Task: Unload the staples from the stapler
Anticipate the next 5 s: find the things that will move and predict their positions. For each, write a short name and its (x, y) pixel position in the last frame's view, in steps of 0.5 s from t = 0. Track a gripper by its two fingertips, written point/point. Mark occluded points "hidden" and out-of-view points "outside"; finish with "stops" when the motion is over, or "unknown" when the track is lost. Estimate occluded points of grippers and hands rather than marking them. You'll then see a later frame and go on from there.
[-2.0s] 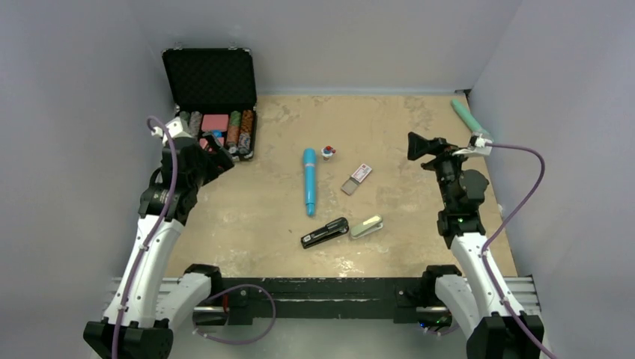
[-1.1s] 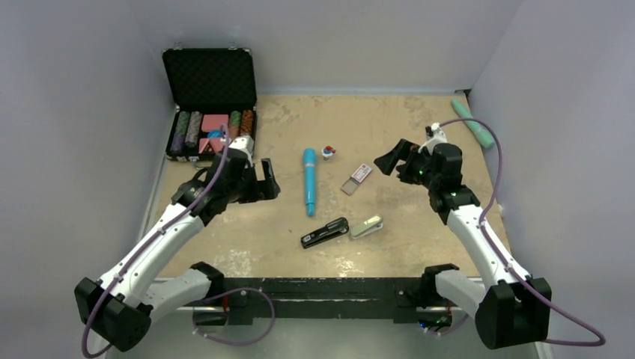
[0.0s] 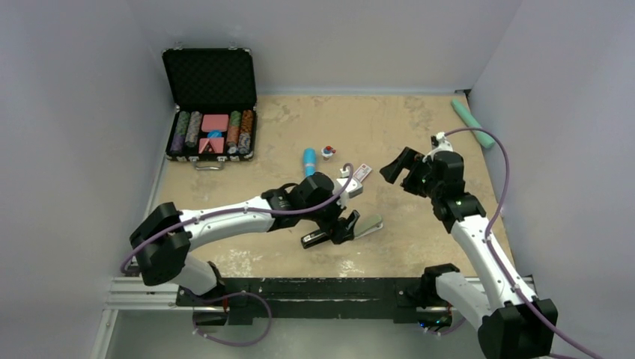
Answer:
pale green stapler: (366, 227) (366, 227) (366, 227) (366, 227) (365, 226) (355, 216) (340, 192) (326, 190) (322, 193) (320, 197) (321, 202)
robot's left gripper: (337, 215)/(353, 236) (360, 214)/(374, 234) (366, 222)/(375, 237) (367, 222)/(372, 229) (366, 221)/(371, 227) (359, 208)/(364, 215) (336, 185)/(342, 192) (325, 184)/(332, 191) (319, 185)/(325, 192) (314, 185)/(320, 192) (315, 197)/(318, 207)
robot's right gripper: (382, 170)/(404, 179) (397, 164)/(418, 178) (395, 169)/(415, 184) (392, 171)/(412, 185) (400, 168)/(420, 183) (400, 143)/(420, 156) (365, 162)/(380, 169) (334, 186)/(343, 191) (334, 178)/(341, 181) (338, 178)/(341, 179) (335, 174)/(347, 177)

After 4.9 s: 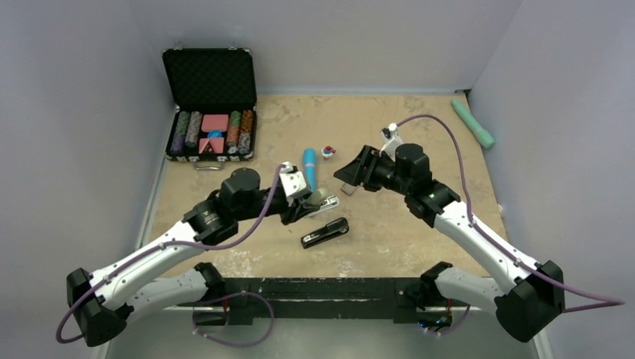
pale green stapler: (320, 203) (323, 190) (325, 178) (324, 167) (323, 170) (323, 176) (323, 178) (320, 179) (316, 170) (324, 163) (330, 164)
robot's left gripper: (316, 197)/(319, 206) (320, 192)/(322, 202) (326, 168)/(328, 178) (316, 160)/(319, 169) (315, 166)/(318, 176) (317, 171)/(319, 180) (318, 172)/(320, 181) (319, 173)/(322, 181) (316, 164)/(320, 172) (333, 144)/(336, 151) (343, 154)/(347, 159)
robot's right gripper: (335, 174)/(347, 177) (342, 178)/(352, 178) (340, 175)/(348, 176) (337, 178)/(344, 179) (340, 170)/(346, 168) (337, 163)/(344, 164) (337, 164)/(344, 165) (332, 173)/(339, 175) (330, 185)/(337, 187) (321, 184)/(327, 186) (319, 194)/(328, 197)

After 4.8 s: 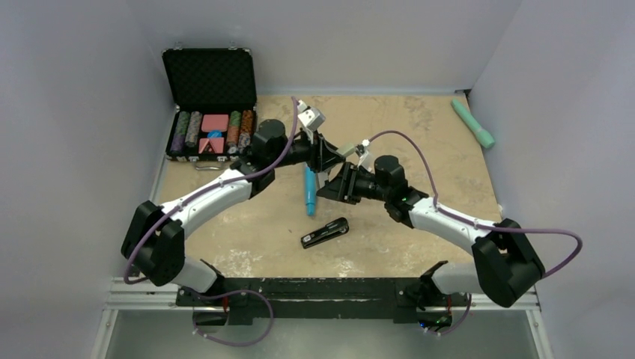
pale green stapler: (332, 163) (325, 167) (318, 171) (306, 164) (292, 149) (289, 141) (291, 137) (293, 137) (287, 140) (288, 138) (292, 141)
robot's left gripper: (341, 153)/(345, 158) (343, 156)/(348, 161) (333, 164)/(338, 170) (320, 154)/(326, 161) (296, 129)/(304, 135) (283, 121)/(289, 122) (281, 119)/(285, 119) (288, 119)/(292, 121) (275, 126)/(279, 129) (280, 112)/(284, 114) (280, 125)/(284, 128)
robot's right gripper: (317, 193)/(325, 195) (320, 196)/(336, 203) (321, 193)/(340, 198) (325, 181)/(342, 185) (333, 173)/(339, 169) (328, 177)/(330, 166) (322, 176)/(321, 173) (310, 171)/(310, 171) (310, 161)/(310, 161) (310, 167)/(310, 167) (307, 152)/(307, 152)

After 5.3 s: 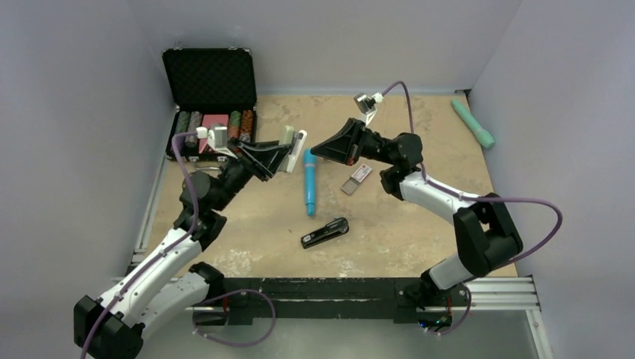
pale green stapler: (292, 150) (268, 171) (273, 178) stops
robot's left gripper: (285, 141)/(290, 144) (263, 171)/(271, 171) (264, 174)/(272, 173) (253, 164)/(279, 162) (272, 155)/(296, 157) (322, 192)/(339, 211) (329, 216)/(339, 233) (336, 222)/(339, 228) (334, 220)/(338, 226) (333, 220)/(336, 226) (328, 220)/(332, 227)
robot's right gripper: (312, 150)/(312, 150) (327, 160)/(328, 160) (339, 174)/(341, 173) (339, 176)/(343, 175) (341, 174)/(360, 175) (368, 165)/(391, 173) (367, 172)/(389, 178) (365, 190)/(377, 195) (345, 224)/(349, 226) (340, 223)/(343, 225) (335, 223)/(338, 225)

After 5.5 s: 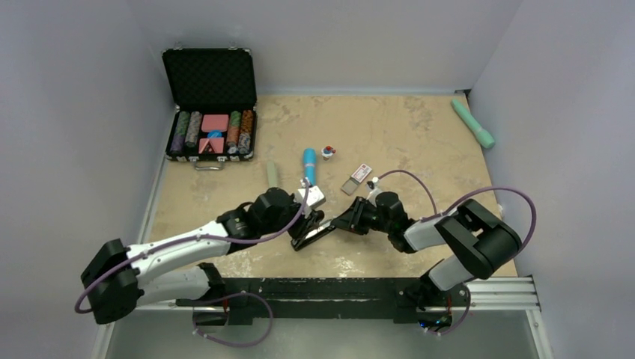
black stapler: (312, 232) (307, 234) (283, 220) (295, 228) (317, 216) (323, 190) (324, 183) (324, 186) (325, 187) (326, 185) (329, 194)
blue pen-shaped tube: (310, 181) (310, 181) (304, 180) (296, 179) (294, 178) (295, 178) (299, 179) (304, 180) stops
robot's left gripper: (313, 218)/(318, 225) (289, 219)/(295, 224) (271, 214)/(278, 217) (288, 217)/(294, 222) (313, 214)/(316, 220) (319, 162)/(318, 163) (318, 168)/(316, 168) (322, 170)/(320, 170) (323, 170)/(321, 171) (324, 167)/(322, 168) (314, 170)/(313, 166)
robot's right gripper: (332, 222)/(336, 223) (329, 218)/(332, 219) (332, 221)/(335, 223) (338, 225)/(341, 226) (344, 201)/(353, 185) (333, 202)/(340, 181) (330, 182)/(336, 163) (328, 174)/(332, 158) (326, 167)/(328, 160) (331, 165)/(334, 161) (348, 173)/(353, 176)

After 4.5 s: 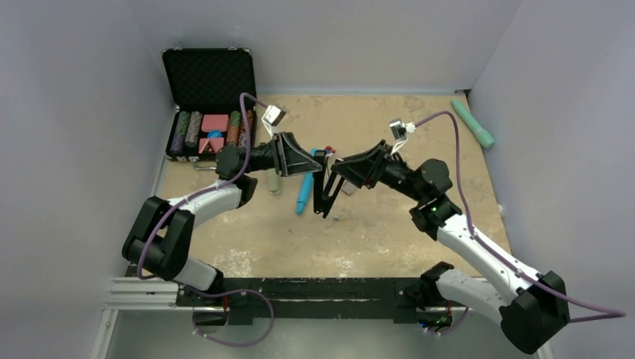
black stapler: (326, 184) (329, 194) (326, 202) (324, 204) (326, 209) (328, 215) (317, 209) (294, 194) (286, 186) (286, 183) (286, 180)
blue pen-shaped tube: (309, 181) (309, 181) (309, 181) (309, 181) (309, 181) (309, 181) (308, 179) (306, 177) (308, 173) (315, 173) (322, 173)
small strip of staples: (335, 218) (335, 218) (335, 218) (342, 222) (357, 230) (371, 237) (378, 241) stops
robot's left gripper: (324, 165)/(322, 166) (312, 174)/(311, 170) (295, 200)/(294, 194) (280, 197)/(280, 190) (266, 200)/(266, 200) (266, 192)/(266, 192) (256, 174)/(256, 174) (252, 180)/(252, 180) (252, 186)/(252, 186) (260, 193)/(275, 192) (266, 189)/(283, 183)
robot's right gripper: (333, 164)/(337, 160) (349, 176)/(354, 181) (356, 190)/(361, 199) (351, 188)/(356, 199) (362, 205)/(369, 214) (362, 197)/(370, 205) (343, 177)/(350, 181) (312, 183)/(312, 183) (296, 210)/(297, 210) (298, 203)/(301, 202) (297, 203)/(324, 200)

